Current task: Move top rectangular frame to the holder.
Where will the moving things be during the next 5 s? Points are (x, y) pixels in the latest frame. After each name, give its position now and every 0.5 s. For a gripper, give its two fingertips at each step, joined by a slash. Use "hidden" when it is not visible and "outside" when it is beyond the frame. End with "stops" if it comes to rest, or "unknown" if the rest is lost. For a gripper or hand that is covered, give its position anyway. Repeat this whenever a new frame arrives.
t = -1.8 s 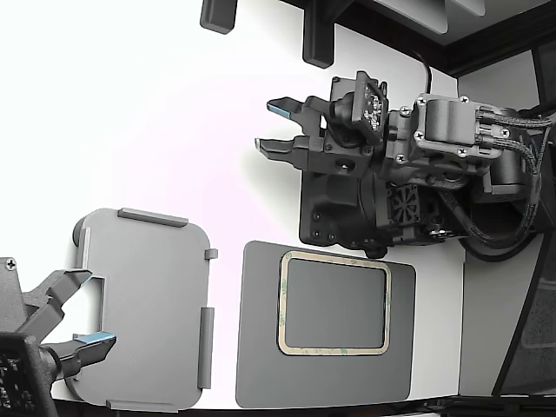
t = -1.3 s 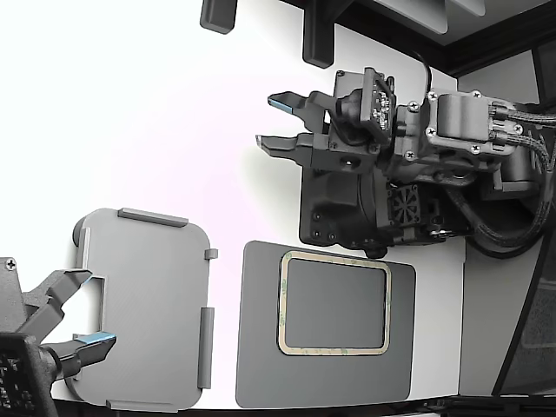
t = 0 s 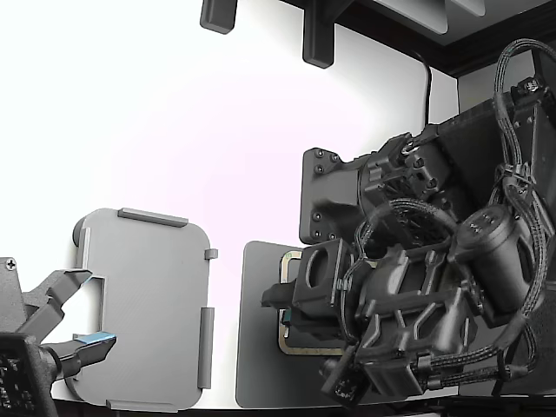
rectangular frame with tan adhesive: (334, 303) (334, 303) (334, 303) (334, 303) (334, 303) (334, 303) (335, 305) (337, 320) (305, 329) (265, 335) (225, 341)
right gripper: (282, 321)/(262, 302) (296, 332)/(274, 322) (299, 330)/(278, 325) (296, 326)/(277, 322) (293, 322)/(278, 319) (288, 318)/(279, 316) (287, 316)/(279, 314) (290, 323)/(282, 321) (270, 309)/(264, 306) (245, 289)/(241, 284) (219, 268)/(217, 262)

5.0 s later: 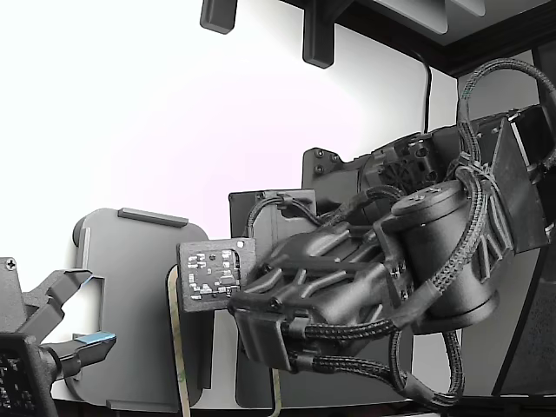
rectangular frame with tan adhesive: (225, 341) (202, 333) (179, 325) (156, 317) (148, 310) (148, 308) (150, 307) (148, 307) stops
right gripper: (219, 268)/(217, 262) (200, 255)/(200, 248) (182, 242)/(182, 235) (163, 229)/(164, 222) (154, 223)/(155, 216) (154, 223)/(155, 216) (154, 224)/(155, 217) (152, 226)/(153, 218) (151, 227)/(152, 220) (156, 228)/(159, 207) (216, 123)/(201, 135)

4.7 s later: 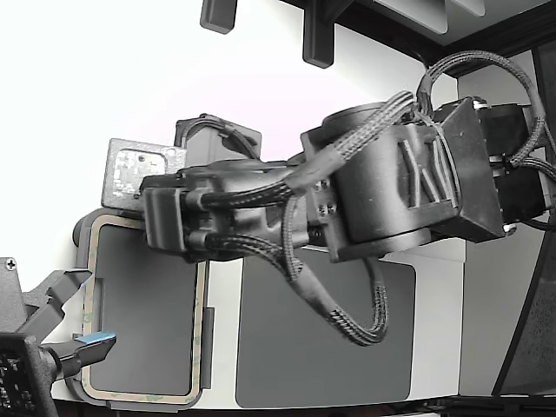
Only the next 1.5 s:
right gripper: (163, 217)/(167, 193) (251, 60)/(224, 96) (286, 66)/(267, 104) (280, 88)/(266, 126)

